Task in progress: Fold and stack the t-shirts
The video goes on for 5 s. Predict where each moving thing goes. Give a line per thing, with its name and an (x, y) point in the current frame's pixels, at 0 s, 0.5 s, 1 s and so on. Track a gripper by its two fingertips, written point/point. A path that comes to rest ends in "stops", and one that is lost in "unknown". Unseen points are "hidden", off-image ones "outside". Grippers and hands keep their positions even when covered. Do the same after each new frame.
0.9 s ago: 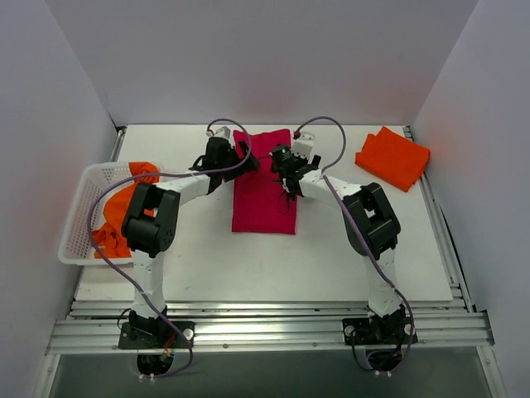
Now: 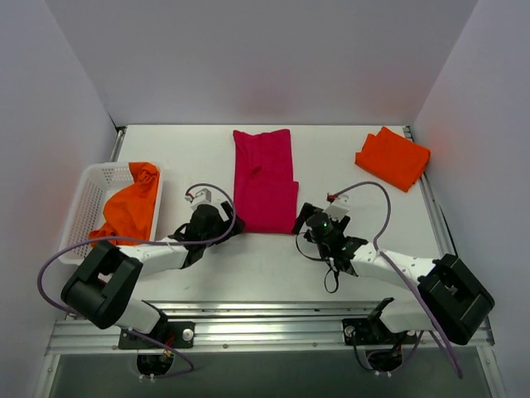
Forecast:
magenta t-shirt: (264, 182) (264, 182) (264, 182) (270, 190) (267, 209) (265, 207) (260, 200) (258, 195) (258, 195) (258, 195) (265, 187)
left gripper: (245, 226)/(228, 203) (248, 226)/(232, 209) (244, 230)/(238, 224) (249, 239)/(247, 235) (239, 244)/(236, 240) (236, 219)/(234, 215) (245, 173)/(242, 169) (240, 139)/(221, 116) (236, 142)/(214, 119) (234, 144)/(212, 122) (231, 150)/(208, 129)
right gripper: (293, 232)/(306, 204) (286, 239)/(297, 217) (288, 235)/(293, 227) (293, 240)/(296, 235) (300, 244)/(301, 239) (291, 224)/(294, 219) (287, 174)/(288, 170) (299, 157)/(307, 143) (289, 197)/(302, 172) (278, 198)/(290, 177) (281, 186)/(284, 181)

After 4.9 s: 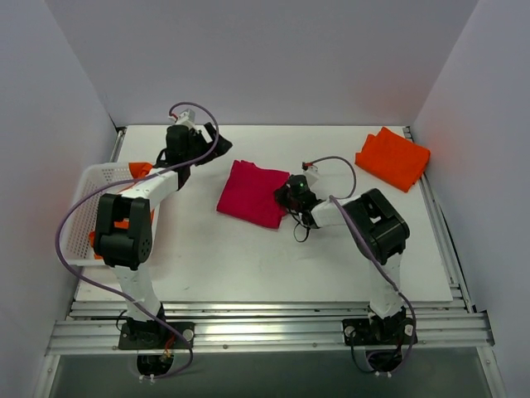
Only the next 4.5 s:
magenta t-shirt: (257, 194) (290, 166) (320, 158) (350, 150) (340, 134) (368, 147) (384, 151) (389, 153) (388, 157) (401, 156)
left gripper: (232, 145)/(210, 123) (228, 166)/(205, 147) (230, 165)/(205, 146) (232, 163)/(205, 145) (231, 164)/(203, 146) (232, 165)/(203, 148) (233, 165)/(204, 148) (234, 166)/(205, 149) (234, 167)/(205, 150) (225, 154)/(196, 138)
right gripper: (275, 197)/(277, 192) (300, 154)/(302, 149) (324, 140)/(326, 136) (348, 127)/(350, 123) (350, 120)/(353, 116) (386, 142)/(388, 138) (404, 149)/(407, 145) (409, 149)/(412, 145) (407, 153)/(414, 143) (332, 149)/(350, 119)

